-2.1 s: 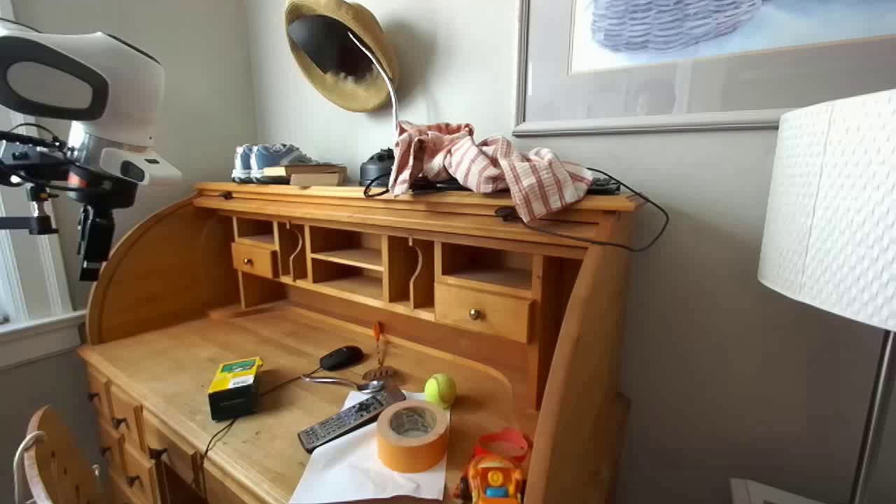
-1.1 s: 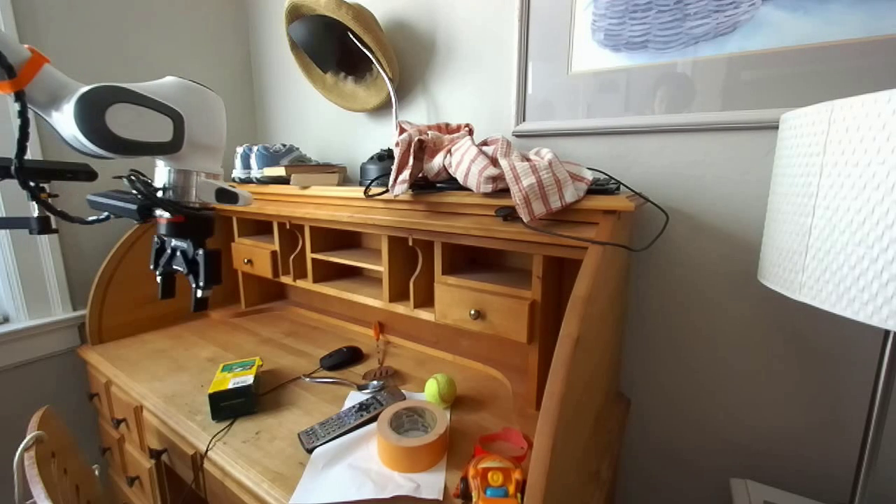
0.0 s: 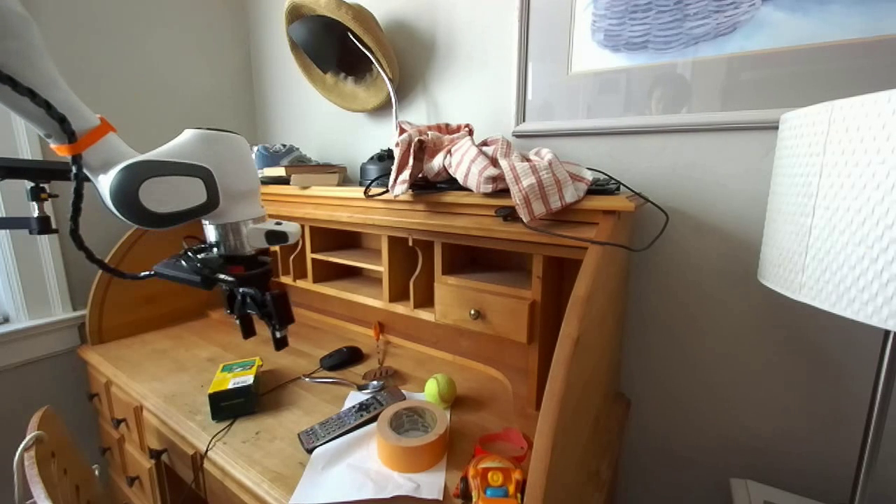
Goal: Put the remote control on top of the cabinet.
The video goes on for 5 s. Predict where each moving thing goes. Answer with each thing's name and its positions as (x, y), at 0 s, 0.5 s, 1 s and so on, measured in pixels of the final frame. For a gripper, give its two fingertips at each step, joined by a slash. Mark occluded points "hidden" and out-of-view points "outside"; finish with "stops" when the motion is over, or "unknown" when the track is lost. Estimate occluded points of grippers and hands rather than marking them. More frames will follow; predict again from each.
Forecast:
black remote control: (351, 417) (351, 417) (351, 417) (351, 417) (351, 417) (351, 417) (351, 417) (353, 416) (354, 412) (353, 411) (340, 403)
gripper: (282, 347)/(251, 338) (314, 401)/(285, 386) (325, 426)/(299, 410) (324, 418)/(302, 398) (349, 417)/(327, 399) (357, 414)/(334, 397) (365, 422)/(342, 405) (370, 423)/(347, 406) (371, 422)/(350, 406) (369, 420)/(355, 410) (359, 419)/(345, 410)

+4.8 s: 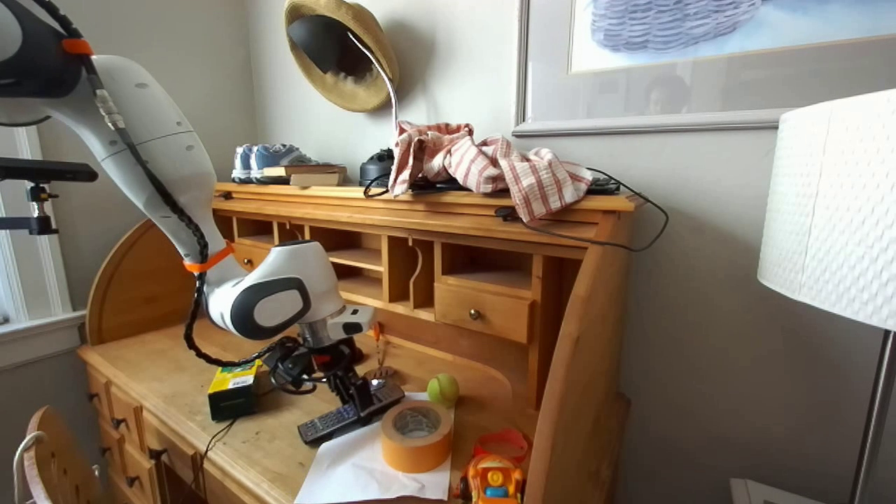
black remote control: (351, 413) (322, 389) (295, 363) (257, 323) (263, 252) (262, 233) (275, 201) (288, 167) (307, 153) (321, 150) (334, 158)
gripper: (367, 422)/(353, 413) (343, 400)/(327, 392) (319, 372)/(294, 370) (290, 330)/(255, 333) (303, 258)/(265, 268) (301, 240)/(262, 248) (311, 210)/(276, 220) (302, 162)/(270, 169) (323, 162)/(294, 167) (331, 155)/(306, 163) (339, 166)/(321, 175)

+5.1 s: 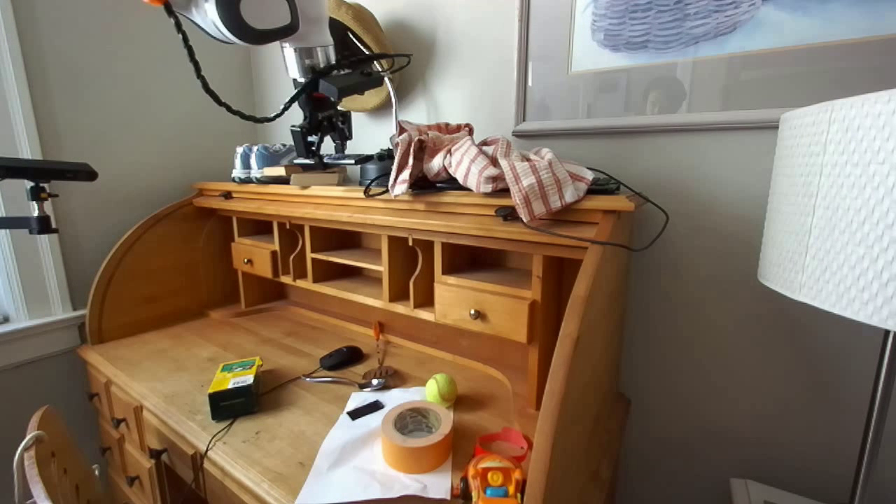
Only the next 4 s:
black remote control: (336, 160) (340, 162) (349, 170) (364, 175) stops
gripper: (342, 166)/(325, 175) (345, 167)/(329, 176) (359, 175)/(346, 185) (377, 176)/(365, 187) (378, 177)/(364, 188) (376, 158)/(354, 173) (354, 132)/(328, 144) (306, 137)/(280, 146) (279, 140)/(256, 149)

